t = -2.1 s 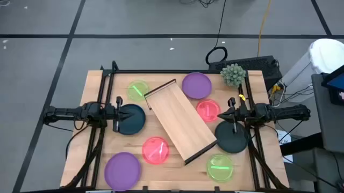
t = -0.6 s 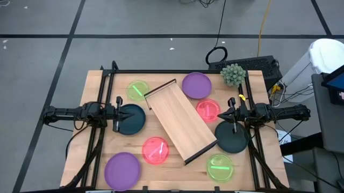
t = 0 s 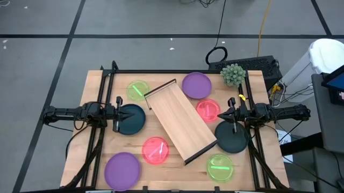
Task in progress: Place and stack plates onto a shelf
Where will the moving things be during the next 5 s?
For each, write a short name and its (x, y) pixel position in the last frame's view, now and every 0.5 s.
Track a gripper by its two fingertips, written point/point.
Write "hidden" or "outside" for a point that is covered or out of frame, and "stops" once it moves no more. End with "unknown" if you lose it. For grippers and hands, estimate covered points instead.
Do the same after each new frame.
robot's left gripper: (135, 115)/(135, 115) (135, 115)/(135, 115) (135, 115)/(135, 115) (135, 115)/(135, 115) (135, 115)/(135, 115) (135, 115)/(135, 115) (135, 115)/(135, 115) (135, 115)/(135, 115) (135, 115)/(135, 115) (134, 113)/(134, 114) (130, 107)/(130, 107)
robot's right gripper: (217, 116)/(217, 116) (217, 116)/(217, 116) (216, 117)/(216, 117) (217, 116)/(217, 116) (218, 107)/(218, 107) (216, 103)/(216, 103) (215, 98)/(215, 98) (211, 97)/(211, 97) (205, 101)/(205, 101) (207, 102)/(207, 102) (208, 103)/(208, 103)

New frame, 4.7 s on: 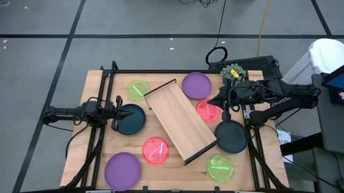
robot's left gripper: (134, 113)/(134, 113) (130, 105)/(130, 105) (137, 102)/(137, 102) (149, 102)/(149, 102) (156, 99)/(156, 100) (155, 92)/(155, 92) (161, 92)/(161, 92) (164, 100)/(164, 100) (165, 105)/(165, 105) stops
robot's right gripper: (207, 102)/(207, 102) (210, 103)/(210, 103) (210, 105)/(210, 105) (210, 104)/(210, 104) (211, 99)/(211, 99) (218, 97)/(218, 97) (220, 107)/(221, 106) (225, 117)/(226, 114) (225, 120)/(226, 115) (223, 123)/(224, 117) (224, 125)/(225, 120)

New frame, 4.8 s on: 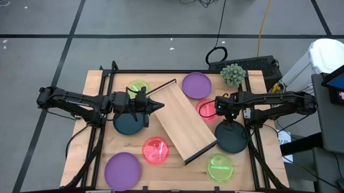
dark teal plate: (231, 136) (231, 136) (231, 136) (231, 136) (231, 136) (231, 136) (231, 136) (229, 135) (229, 135) (223, 136) (217, 136)

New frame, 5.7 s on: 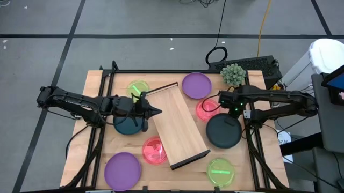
dark teal plate: (224, 130) (223, 125) (222, 120) (221, 115) (215, 109) (210, 102) (209, 98) (202, 94) (195, 89) (187, 83) (180, 78)
robot's left gripper: (162, 111)/(162, 111) (158, 116)/(158, 116) (153, 127)/(153, 127) (154, 141)/(154, 141) (160, 148)/(160, 148) (167, 144)/(167, 144) (165, 145)/(165, 145) (161, 131)/(161, 131) (158, 106)/(159, 109) (152, 79)/(157, 86) (155, 69)/(162, 75)
robot's right gripper: (233, 117)/(233, 117) (236, 110)/(236, 110) (235, 108)/(235, 108) (234, 105)/(234, 105) (229, 101)/(229, 101) (225, 97)/(225, 97) (225, 95)/(225, 95) (217, 90)/(217, 90) (210, 90)/(210, 90) (207, 82)/(207, 82) (196, 78)/(196, 78)

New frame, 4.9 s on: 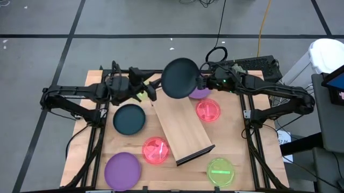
dark teal plate: (181, 78) (180, 78) (180, 78) (179, 77) (179, 80) (179, 81) (180, 81) (177, 87) (176, 94) (177, 103) (180, 112)
robot's left gripper: (156, 71)/(163, 78) (161, 69)/(166, 74) (162, 69)/(164, 71) (162, 70)/(163, 70) (162, 71)/(162, 72) (161, 73)/(161, 74) (162, 76)/(162, 76) (156, 80)/(156, 80) (159, 91)/(160, 91) (161, 99)/(162, 99) (164, 106)/(164, 106)
robot's right gripper: (196, 79)/(196, 79) (195, 76)/(195, 76) (195, 76)/(195, 76) (194, 76)/(195, 76) (192, 80)/(196, 79) (195, 80)/(200, 79) (191, 75)/(195, 75) (199, 69)/(203, 69) (203, 76)/(207, 76) (209, 86)/(214, 85) (213, 93)/(218, 92)

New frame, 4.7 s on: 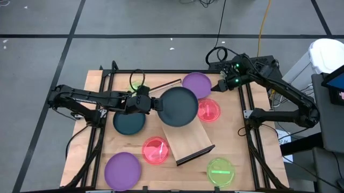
dark teal plate: (178, 107) (181, 115) (184, 122) (186, 131) (186, 132) stops
robot's left gripper: (162, 101)/(162, 101) (167, 110)/(167, 110) (168, 114)/(168, 114) (173, 122)/(173, 122) (172, 123)/(172, 124) (171, 123)/(172, 124) (170, 124)/(173, 125) (167, 122)/(171, 123) (162, 119)/(165, 120) (153, 121)/(156, 124) (138, 118)/(140, 119)
robot's right gripper: (211, 89)/(216, 88) (215, 94)/(219, 93) (215, 95)/(220, 94) (215, 95)/(220, 94) (216, 95)/(220, 94) (216, 95)/(221, 94) (216, 95)/(221, 94) (218, 97)/(222, 96) (221, 94)/(227, 96) (218, 97)/(224, 99) (212, 98)/(218, 100)

